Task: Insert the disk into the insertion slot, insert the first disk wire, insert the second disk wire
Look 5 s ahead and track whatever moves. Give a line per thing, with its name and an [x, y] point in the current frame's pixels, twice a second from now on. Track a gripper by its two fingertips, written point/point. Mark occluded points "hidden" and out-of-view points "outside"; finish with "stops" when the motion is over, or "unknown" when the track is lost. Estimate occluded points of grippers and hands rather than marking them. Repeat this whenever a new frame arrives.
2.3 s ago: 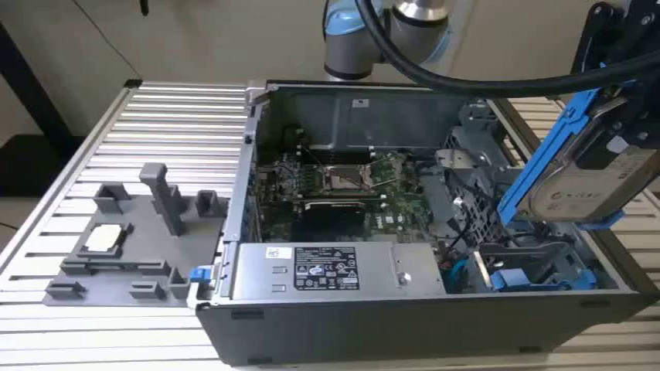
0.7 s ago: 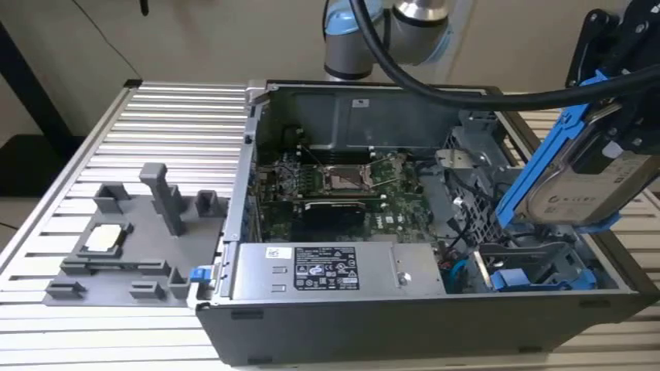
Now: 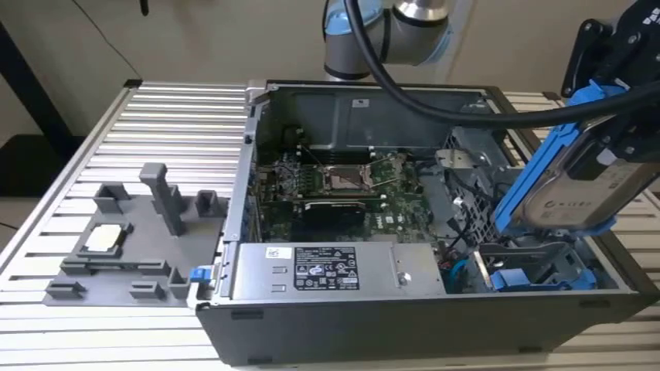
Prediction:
hard disk in blue caddy: [589, 169] [586, 174] [583, 178] [580, 182] [576, 187] [573, 192] [570, 197] [567, 201] [563, 206] [560, 210] [557, 214]
gripper: [564, 157]/[579, 175] [561, 162]/[576, 180] [559, 166]/[574, 184] [557, 170]/[572, 188] [557, 174]/[571, 193] [555, 180]/[570, 199] [554, 186]/[568, 204] [551, 190]/[565, 208] [547, 195]/[561, 213] [544, 199]/[557, 217] [542, 202]/[555, 221]

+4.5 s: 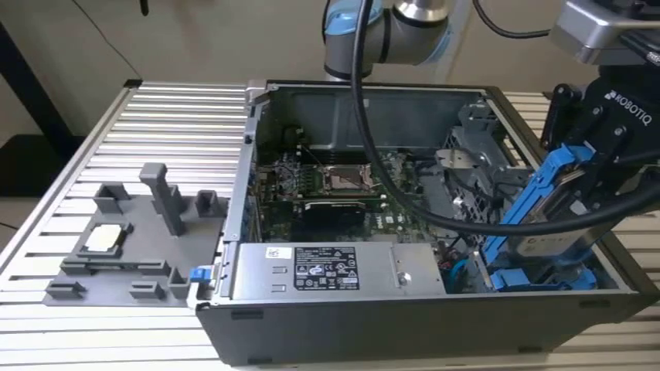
hard disk in blue caddy: [560, 210] [557, 214] [555, 219] [552, 223] [549, 226] [547, 229] [545, 231] [544, 232] [543, 233] [531, 255] [518, 277]
gripper: [544, 199]/[557, 217] [542, 202]/[555, 221] [540, 206]/[552, 225] [535, 212]/[548, 230] [532, 217]/[543, 235] [529, 218]/[541, 236] [527, 219]/[538, 237] [525, 219]/[535, 236] [524, 219]/[535, 236] [524, 217]/[537, 238] [522, 213]/[540, 242]

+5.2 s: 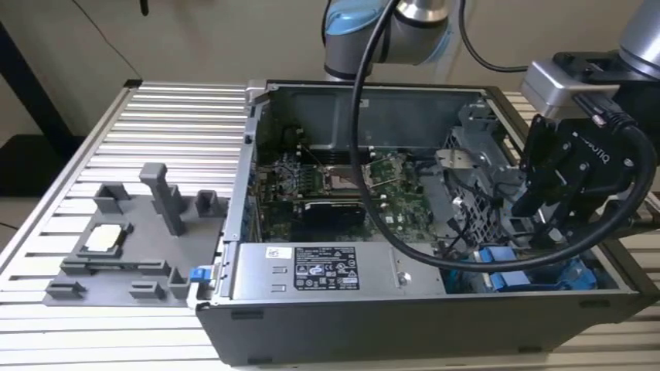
gripper: [522, 213]/[540, 241] [530, 203]/[549, 231] [536, 195]/[556, 223] [546, 194]/[567, 223] [558, 192]/[579, 221] [559, 190]/[582, 218] [555, 186]/[578, 212] [552, 179]/[575, 204] [550, 181]/[573, 206] stops

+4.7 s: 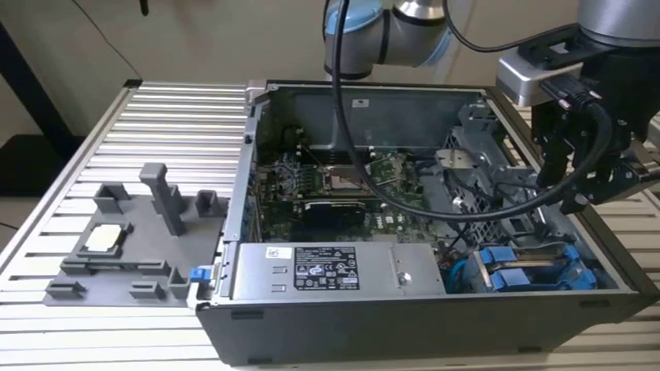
gripper: [547, 183]/[569, 207] [547, 183]/[569, 208] [547, 183]/[569, 208] [550, 188]/[565, 204] [554, 193]/[560, 199] [554, 193]/[560, 199] [554, 193]/[560, 199] [554, 194]/[560, 200] [559, 202]/[565, 208] [566, 213]/[572, 219] [567, 214]/[573, 221]

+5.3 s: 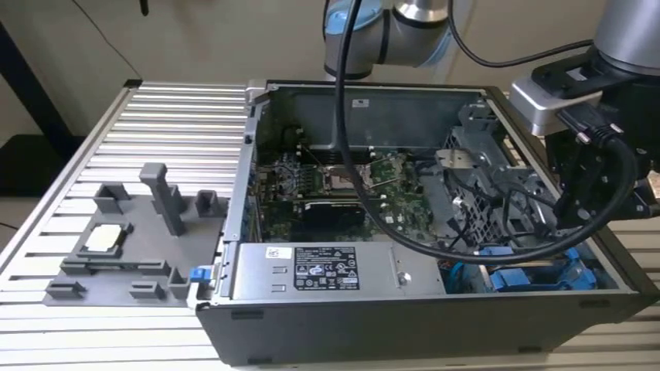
gripper: [565, 212]/[571, 219] [561, 207]/[567, 214] [562, 209]/[567, 216] [564, 211]/[570, 218] [565, 213]/[570, 220] [563, 215]/[569, 222] [563, 217]/[568, 224] [562, 219]/[567, 226] [560, 221]/[564, 228] stops

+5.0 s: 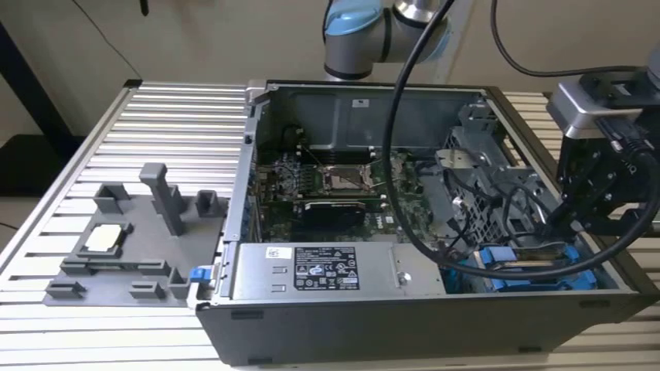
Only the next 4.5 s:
gripper: [558, 223]/[562, 230] [557, 225]/[561, 232] [556, 227]/[560, 234] [554, 229]/[558, 236] [553, 231]/[557, 238] [552, 234]/[555, 241] stops

